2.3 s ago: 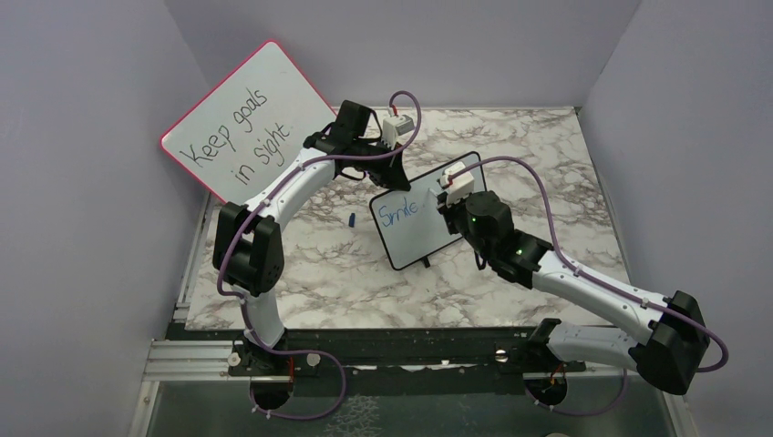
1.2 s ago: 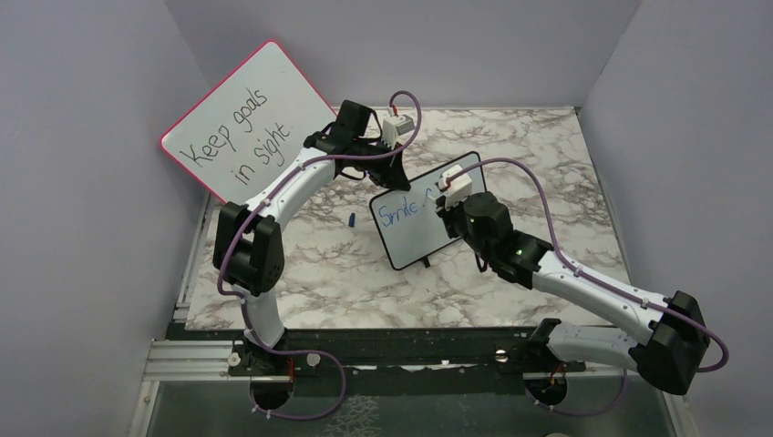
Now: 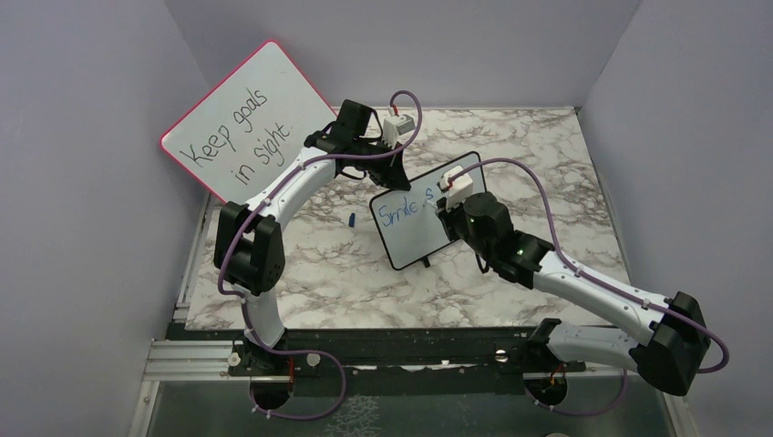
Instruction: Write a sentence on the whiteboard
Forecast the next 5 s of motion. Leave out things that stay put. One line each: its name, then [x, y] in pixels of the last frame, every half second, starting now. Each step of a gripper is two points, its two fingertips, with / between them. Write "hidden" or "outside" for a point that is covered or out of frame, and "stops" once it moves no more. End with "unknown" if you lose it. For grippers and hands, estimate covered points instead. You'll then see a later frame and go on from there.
white marker pen: [441, 210] [449, 205] [444, 197] [445, 193] [446, 194] [449, 200] [450, 201] [451, 199] [453, 196] [455, 197] [460, 196]
robot's right gripper: [437, 210]/[441, 208] [444, 201]/[448, 199] [443, 196]/[446, 194] [444, 192]/[448, 190] [444, 194]/[448, 192] [448, 204]/[451, 203] [448, 206]/[452, 204] [448, 200]/[451, 198] [450, 197]/[454, 195] [453, 200]/[457, 199] [454, 203]/[458, 202]

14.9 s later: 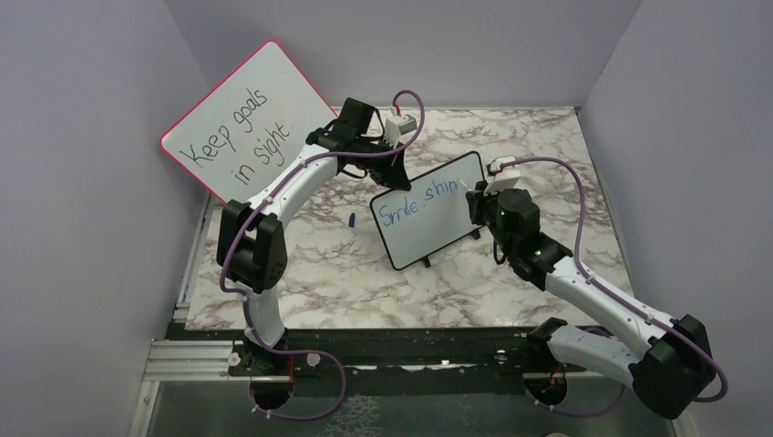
robot's left gripper: [410, 187]/[410, 187] [410, 187]/[410, 187] [410, 187]/[410, 187] [410, 187]/[410, 187] [410, 187]/[410, 187] [410, 187]/[410, 187] [410, 187]/[410, 187] [410, 187]/[410, 187] [410, 186]/[410, 186] [404, 186]/[407, 188] [379, 181]/[386, 184]

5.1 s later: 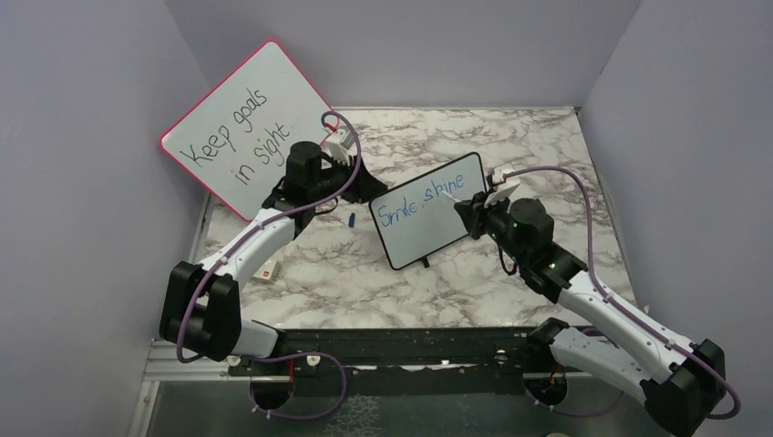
white marker pen: [461, 203] [447, 216] [446, 221] [440, 236] [427, 243] stops
robot's left gripper: [380, 183]/[387, 186] [392, 192]/[397, 196] [393, 191]/[395, 194] [396, 198]/[396, 198] stops
robot's right gripper: [456, 204]/[460, 202] [445, 216]/[448, 214] [443, 221]/[447, 219] [437, 233]/[440, 231] [424, 244]/[427, 241] [421, 244]/[425, 241] [421, 244]/[425, 241] [421, 242]/[425, 240] [421, 243]/[425, 241] [425, 252]/[429, 250] [426, 254]/[430, 252]

